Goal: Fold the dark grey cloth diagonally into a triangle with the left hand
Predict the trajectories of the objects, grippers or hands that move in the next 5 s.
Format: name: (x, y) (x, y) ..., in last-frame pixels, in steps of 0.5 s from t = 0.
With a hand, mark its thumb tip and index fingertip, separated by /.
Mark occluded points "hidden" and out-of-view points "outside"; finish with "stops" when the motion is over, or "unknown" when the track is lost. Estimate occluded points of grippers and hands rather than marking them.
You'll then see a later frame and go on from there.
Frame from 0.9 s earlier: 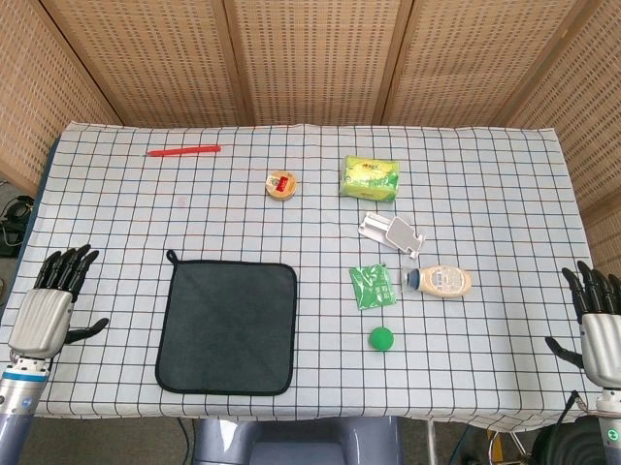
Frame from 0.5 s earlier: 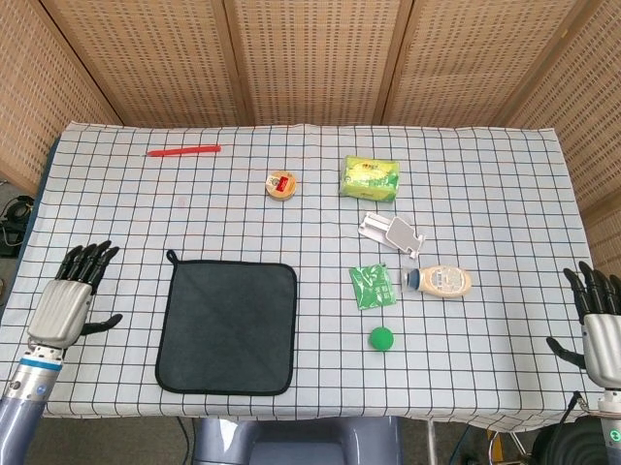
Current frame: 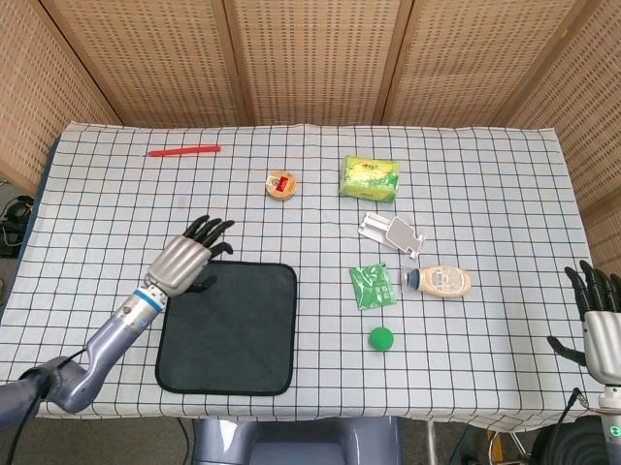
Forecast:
dark grey and yellow cloth: (227, 327) (227, 327) (227, 327) (227, 327) (227, 327) (227, 327) (225, 330) (221, 334) (215, 339) (212, 341) (209, 342)
left robot hand: (214, 278)/(232, 252) (265, 278)/(282, 258) (283, 271)/(291, 264) (286, 274)/(291, 269) (286, 274)/(290, 270) (284, 276)/(288, 272) (263, 294)/(268, 291) (229, 323)/(234, 321) (207, 349)/(212, 347) (194, 363)/(198, 360) (179, 371)/(184, 368)
right robot hand: (548, 337)/(567, 268) (555, 335)/(576, 265) (557, 334)/(577, 265) (559, 334)/(580, 264) (558, 334)/(579, 265) (556, 335)/(577, 265) (551, 336)/(572, 266) (548, 338)/(567, 268) (547, 338)/(567, 268) (546, 339)/(564, 269) (543, 341)/(560, 271)

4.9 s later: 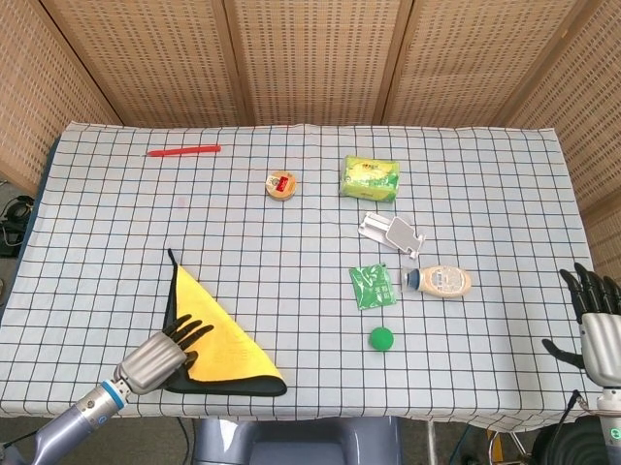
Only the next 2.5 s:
left robot hand: (181, 371)/(186, 368) (171, 372)/(177, 368) (165, 376)/(172, 371) (161, 380)/(172, 370) (154, 388)/(184, 352) (130, 362)/(146, 302)

